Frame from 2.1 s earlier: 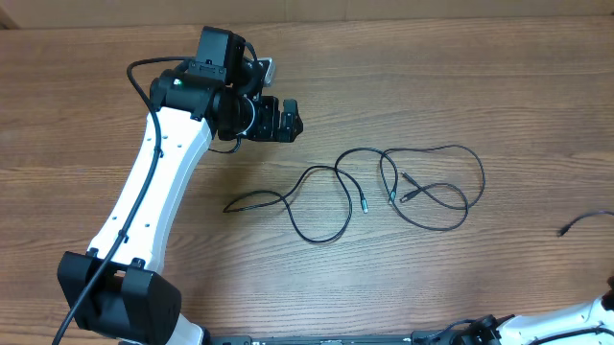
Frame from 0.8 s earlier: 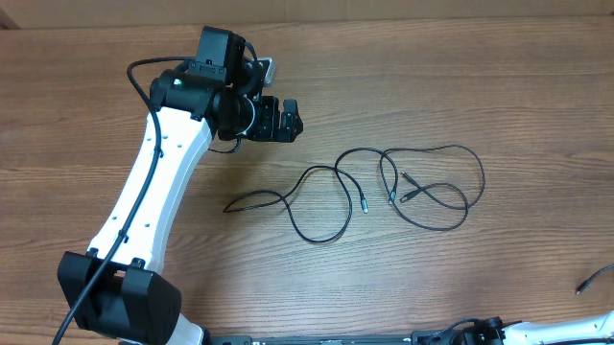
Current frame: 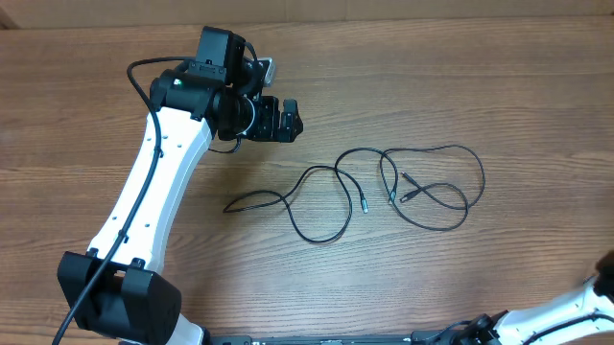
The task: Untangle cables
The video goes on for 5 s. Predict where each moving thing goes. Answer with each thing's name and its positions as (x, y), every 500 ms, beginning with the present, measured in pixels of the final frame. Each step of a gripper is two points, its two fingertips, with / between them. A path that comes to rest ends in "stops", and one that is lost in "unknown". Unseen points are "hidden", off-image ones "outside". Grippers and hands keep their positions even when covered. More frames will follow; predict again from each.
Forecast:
looped black USB cable: (436, 187) (436, 187) (436, 187) (436, 187) (436, 187) (434, 189) (433, 191) (435, 184) (434, 136) (498, 106) (571, 121)
robot's right gripper: outside (507, 103)/(540, 135) (425, 116)/(468, 133) (389, 118)/(433, 130) (373, 160)/(409, 171) (375, 184)/(388, 188) (382, 187)/(382, 187) (389, 186)/(389, 186) (420, 83)/(420, 83) (535, 0)/(535, 0) outside

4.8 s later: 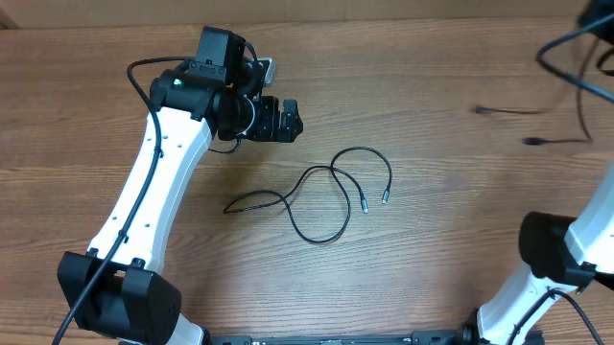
looped black USB cable: (564, 105) (581, 145) (591, 169) (597, 175) (603, 177) (605, 180) (600, 182) stops
robot's right gripper: outside outside outside outside outside outside outside (576, 100)/(595, 138) (436, 86)/(470, 104) (397, 103)/(434, 117) (374, 104)/(411, 125)

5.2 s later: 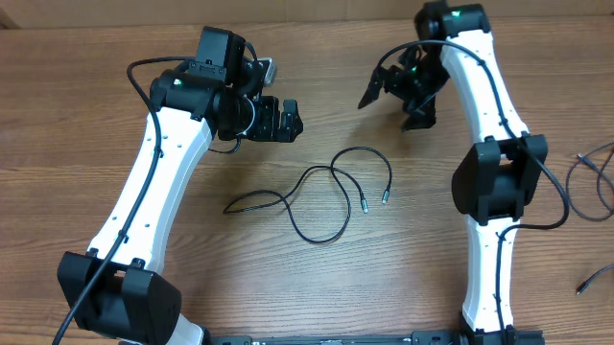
black cable with silver plugs: (319, 193) (319, 193) (319, 193) (319, 193) (319, 193) (319, 193) (319, 194) (319, 200) (320, 202) (348, 168) (434, 83)
robot's right gripper: (362, 107)/(400, 127) (341, 116)/(381, 136) (336, 130)/(376, 151) (340, 151)/(380, 170) (317, 153)/(355, 174) (313, 157)/(350, 179) (311, 170)/(347, 192) (326, 178)/(327, 179) (326, 176)/(326, 176) (355, 149)/(355, 149) (470, 52)/(470, 52)

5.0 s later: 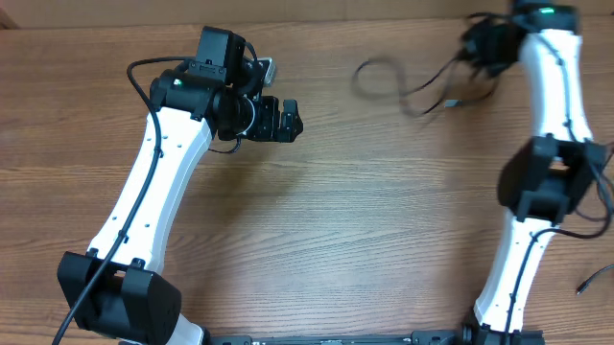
black cable with silver plugs: (434, 83) (547, 78) (555, 79) stops
robot's left gripper: (257, 128)/(302, 128) (257, 128)/(302, 128) (257, 128)/(302, 128) (257, 128)/(302, 128) (257, 128)/(302, 128) (257, 128)/(302, 128) (257, 128)/(302, 128) (257, 128)/(302, 128) (257, 128)/(302, 128) (257, 128)/(302, 128) (246, 116)/(295, 121)
robot's right gripper: (470, 52)/(470, 52) (604, 46)/(604, 46) outside outside (582, 54)/(604, 96) (494, 54)/(531, 91) (437, 55)/(479, 86) stops

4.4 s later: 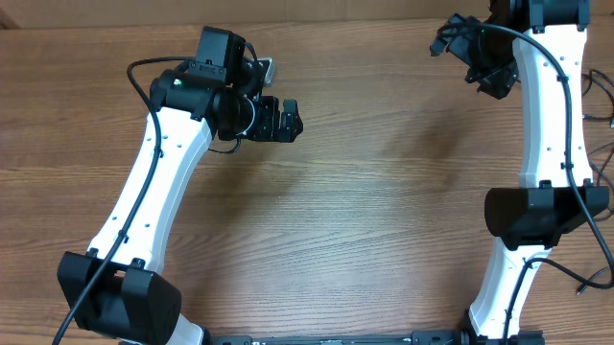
robot's left gripper: (257, 128)/(302, 128) (248, 117)/(296, 121) (241, 115)/(291, 122) (224, 121)/(276, 134) (207, 152)/(259, 169) (195, 179)/(247, 195) (176, 197)/(227, 202) (171, 201)/(223, 204) stops

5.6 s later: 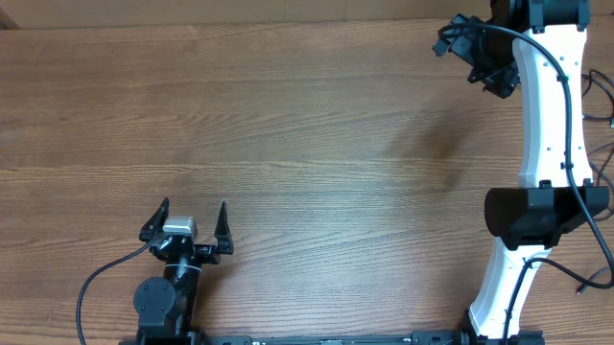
robot's right gripper: (443, 55)/(486, 85) (442, 34)/(479, 70) (434, 27)/(473, 61) (437, 60)/(474, 91) (447, 83)/(488, 103) (447, 137)/(485, 148) (443, 174)/(479, 184) (446, 180)/(486, 188) (446, 189)/(493, 192) (437, 194)/(488, 190) (435, 195)/(489, 188)

